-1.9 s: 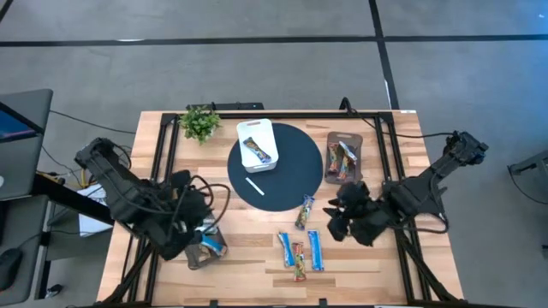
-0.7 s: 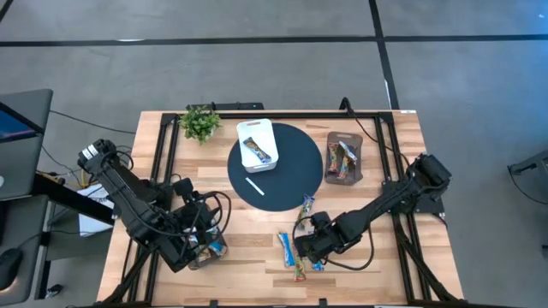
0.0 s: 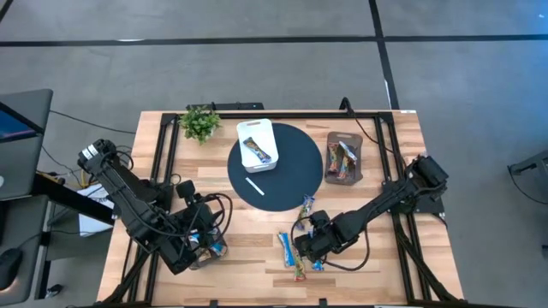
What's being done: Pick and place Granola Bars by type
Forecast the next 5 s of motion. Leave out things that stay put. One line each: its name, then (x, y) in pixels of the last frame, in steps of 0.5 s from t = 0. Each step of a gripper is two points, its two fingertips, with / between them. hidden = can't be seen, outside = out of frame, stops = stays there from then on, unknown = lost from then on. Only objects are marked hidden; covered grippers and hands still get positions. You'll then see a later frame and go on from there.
blue granola bar: (315, 250) (315, 250) (317, 250) (316, 250) (302, 241) (273, 219) (260, 166) (257, 140) (257, 139) (260, 141) (262, 142)
robot's left gripper: (219, 197)/(224, 208) (219, 197)/(224, 208) (219, 197)/(224, 208) (219, 197)/(224, 208) (220, 195)/(224, 206) (220, 195)/(225, 206) (220, 201)/(225, 212) (227, 201)/(233, 211) (230, 201)/(236, 210) (229, 200)/(236, 210) (230, 195)/(236, 206)
robot's right gripper: (308, 244)/(322, 240) (310, 250)/(324, 246) (314, 251)/(327, 247) (318, 249)/(323, 247) (307, 251)/(309, 249) (276, 232)/(277, 230) (259, 169)/(260, 167) (254, 134)/(256, 133) (253, 143)/(255, 142) (254, 144)/(260, 139) (270, 161)/(274, 150)

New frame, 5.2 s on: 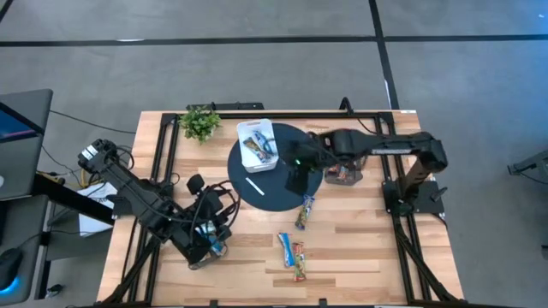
robot's left gripper: (232, 189)/(238, 200) (249, 190)/(253, 202) (259, 201)/(259, 213) (277, 226)/(273, 237) (286, 236)/(280, 245) (290, 236)/(283, 243) (289, 240)/(282, 247) (288, 238)/(282, 245) (282, 237)/(279, 242) (283, 238)/(281, 241) (279, 234)/(277, 237)
robot's right gripper: (289, 171)/(294, 160) (315, 193)/(321, 184) (330, 212)/(336, 204) (340, 224)/(346, 218) (344, 239)/(350, 234) (342, 251)/(348, 246) (341, 251)/(347, 246) (341, 247)/(347, 242) (341, 247)/(347, 242) (339, 244)/(345, 239) (341, 237)/(347, 231)

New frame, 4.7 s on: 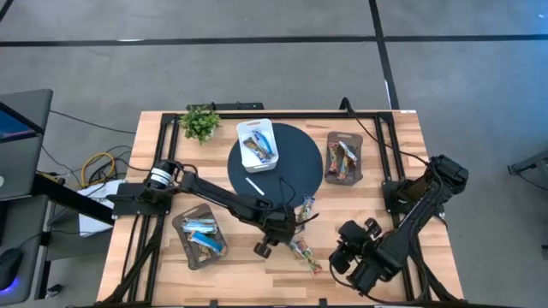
light blue granola bar: (289, 244) (279, 239) (247, 232) (213, 227) (200, 230) (201, 231) (203, 232) stops
robot's left gripper: (285, 238)/(283, 241) (272, 230)/(270, 234) (237, 223)/(234, 227) (219, 215)/(217, 220) (197, 217)/(197, 221) (189, 221)/(188, 225) (191, 217)/(189, 223) (187, 221)/(185, 231) (213, 218)/(211, 228) (220, 197)/(221, 208) (218, 198)/(220, 209)
robot's right gripper: (339, 241)/(344, 236) (342, 233)/(348, 227) (341, 231)/(346, 225) (340, 230)/(345, 224) (332, 222)/(338, 216) (324, 224)/(329, 218) (321, 222)/(327, 216) (314, 228)/(319, 221) (308, 241)/(313, 235) (305, 244)/(314, 237) (302, 253)/(313, 246)

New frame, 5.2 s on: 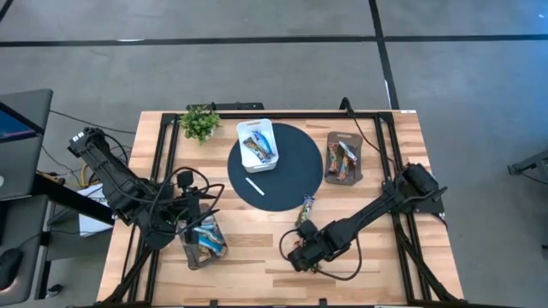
red and green granola bar: (308, 256) (314, 257) (319, 258) (328, 256) (325, 249) (329, 256) stops
robot's left gripper: (218, 198)/(220, 209) (219, 198)/(220, 209) (218, 195)/(220, 206) (218, 193)/(220, 204) (217, 193)/(220, 204) (217, 193)/(220, 204) (217, 191)/(220, 201) stops
robot's right gripper: (300, 255)/(311, 247) (301, 260)/(311, 252) (309, 259)/(316, 253) (320, 246)/(324, 242) (319, 245)/(327, 237) (322, 253)/(331, 242) (319, 250)/(329, 240) (319, 258)/(330, 248) (323, 264)/(334, 254) (322, 260)/(332, 251) (322, 259)/(330, 252)

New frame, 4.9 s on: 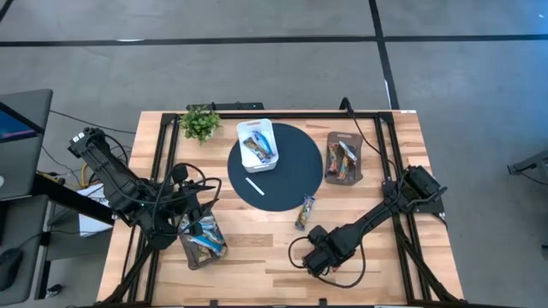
red and green granola bar: (328, 255) (328, 255) (328, 254) hidden hidden hidden hidden hidden (347, 158) (346, 156) hidden
robot's right gripper: (322, 259)/(330, 251) (323, 258)/(329, 252) (324, 254)/(326, 252) (319, 257)/(322, 255) (310, 257)/(312, 254) (308, 240)/(310, 237) (321, 203)/(323, 200) (330, 165)/(332, 162) (344, 153)/(346, 150) (350, 151)/(354, 149) (336, 156)/(346, 148)

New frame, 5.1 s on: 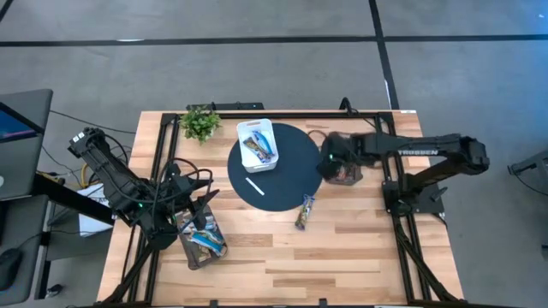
dark blue and yellow granola bar: (305, 212) (305, 212) (294, 214) (271, 218) (261, 220) stops
robot's left gripper: (214, 181)/(219, 189) (215, 178)/(220, 186) (226, 189)/(232, 198) (229, 189)/(235, 197) (248, 210)/(247, 220) (264, 217)/(261, 226) (267, 214)/(264, 222) (267, 215)/(263, 223) (266, 212)/(261, 219) (263, 216)/(258, 223) (261, 219)/(259, 222)
robot's right gripper: (328, 160)/(338, 151) (316, 202)/(321, 190) (317, 215)/(322, 204) (286, 222)/(288, 210) (305, 226)/(306, 216) (311, 235)/(316, 225) (330, 229)/(336, 219) (330, 225)/(338, 213) stops

